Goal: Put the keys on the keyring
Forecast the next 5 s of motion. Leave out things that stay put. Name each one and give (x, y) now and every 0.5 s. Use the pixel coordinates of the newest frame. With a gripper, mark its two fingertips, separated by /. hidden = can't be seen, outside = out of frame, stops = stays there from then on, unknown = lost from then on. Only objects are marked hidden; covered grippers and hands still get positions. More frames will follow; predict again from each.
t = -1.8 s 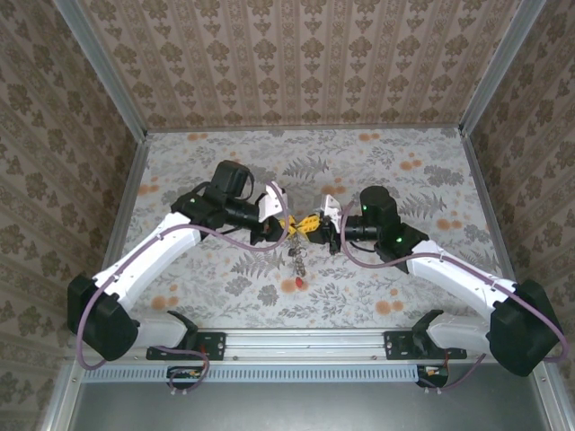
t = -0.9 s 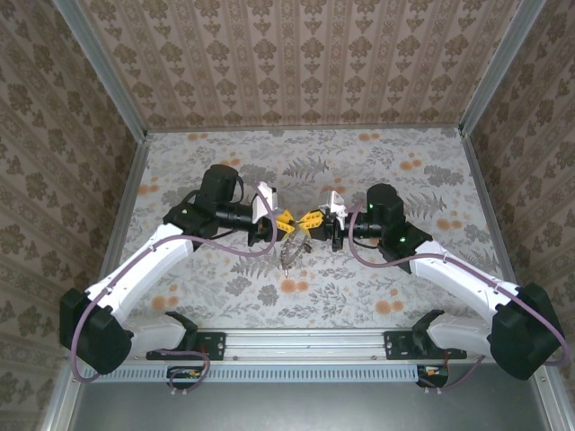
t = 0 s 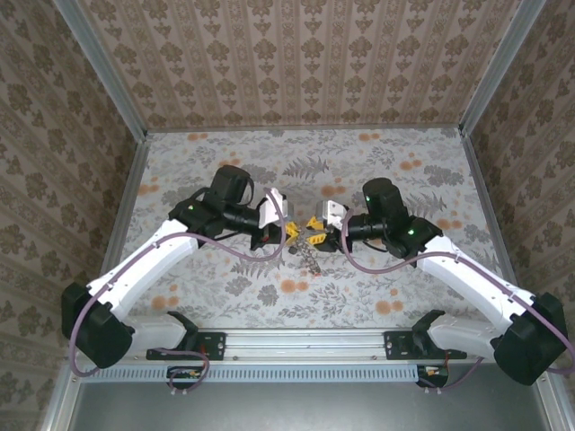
robot's left gripper: (297, 234)/(297, 234) (299, 239)/(299, 239) (294, 238)/(294, 251) (291, 243)/(294, 264) (296, 231)/(301, 251) (303, 233)/(307, 248) (299, 235)/(302, 243) (299, 233)/(303, 247) (299, 238)/(301, 242) (290, 236)/(290, 236) (293, 234)/(293, 235)
robot's right gripper: (307, 240)/(307, 228) (303, 244)/(303, 236) (304, 240)/(304, 240) (303, 239)/(303, 239) (302, 237)/(302, 237) (303, 235)/(303, 235) (304, 235)/(304, 234) (305, 233)/(305, 233) (305, 233)/(305, 232) (305, 237)/(305, 237) (304, 237)/(304, 237)

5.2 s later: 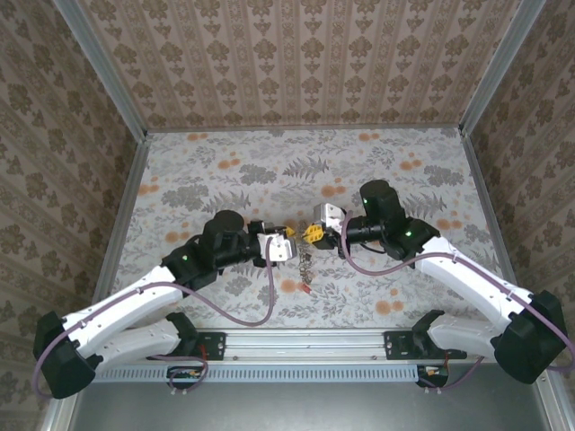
large metal keyring with tagged keys: (305, 254) (298, 258) (291, 261) (282, 229) (278, 206) (270, 201) (258, 198) (247, 194) hidden (282, 229) (282, 229)
robot's left gripper: (293, 235)/(293, 236) (297, 237)/(297, 237) (288, 234)/(287, 235) (272, 200)/(272, 200) (265, 165)/(265, 165) (253, 164)/(253, 164) (251, 150)/(251, 151) (250, 177)/(250, 177) (266, 221)/(266, 221) (292, 255)/(297, 260) (275, 220)/(285, 228)
robot's right gripper: (304, 238)/(304, 237) (304, 242)/(304, 242) (307, 249)/(308, 236) (328, 245)/(344, 210) (349, 221)/(379, 192) (344, 223)/(372, 193) (342, 222)/(369, 194) (344, 222)/(373, 193) (341, 222)/(369, 194) (347, 217)/(376, 191) (364, 203)/(399, 183)

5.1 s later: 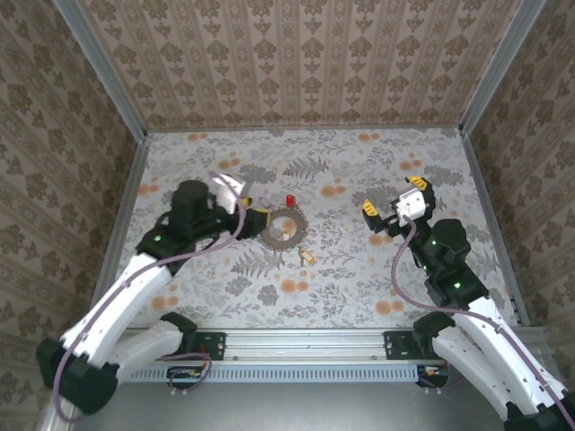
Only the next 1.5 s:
robot's left gripper: (253, 202)/(269, 213) (186, 195)/(219, 203) (178, 217)/(210, 220) (178, 208)/(209, 209)
robot's right gripper: (369, 198)/(405, 179) (383, 196)/(422, 187) (388, 213)/(422, 211) (380, 204)/(411, 202)

